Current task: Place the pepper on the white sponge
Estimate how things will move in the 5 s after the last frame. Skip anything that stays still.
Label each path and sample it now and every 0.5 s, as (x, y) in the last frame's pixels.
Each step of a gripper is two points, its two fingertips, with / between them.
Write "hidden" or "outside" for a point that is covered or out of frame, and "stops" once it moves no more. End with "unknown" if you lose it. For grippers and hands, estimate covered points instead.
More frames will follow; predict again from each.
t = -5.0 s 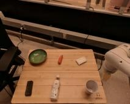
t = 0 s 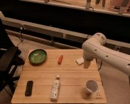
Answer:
robot's right gripper: (85, 68)/(85, 53) (80, 67)/(79, 52) (77, 65)/(74, 51) (76, 64)/(71, 51) (73, 63)/(67, 51) (72, 63)/(64, 51) (71, 63)/(62, 52) (69, 63)/(60, 52) (68, 62)/(58, 53) (67, 63)/(58, 54) (67, 63)/(57, 54)

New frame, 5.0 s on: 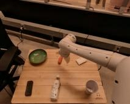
robot's right gripper: (67, 63)/(57, 54) (67, 64)/(58, 55) (67, 64)/(57, 57) (67, 65)/(57, 57) (67, 65)/(57, 58) stops

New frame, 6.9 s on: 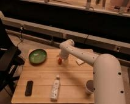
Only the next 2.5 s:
red pepper: (60, 59) (60, 59) (60, 59) (61, 59) (60, 57) (62, 57)
robot's right gripper: (66, 65)/(57, 58) (65, 65)/(57, 58) (64, 64)/(58, 60) (61, 62)/(60, 61) (61, 60)/(60, 60) (63, 60)/(62, 59)

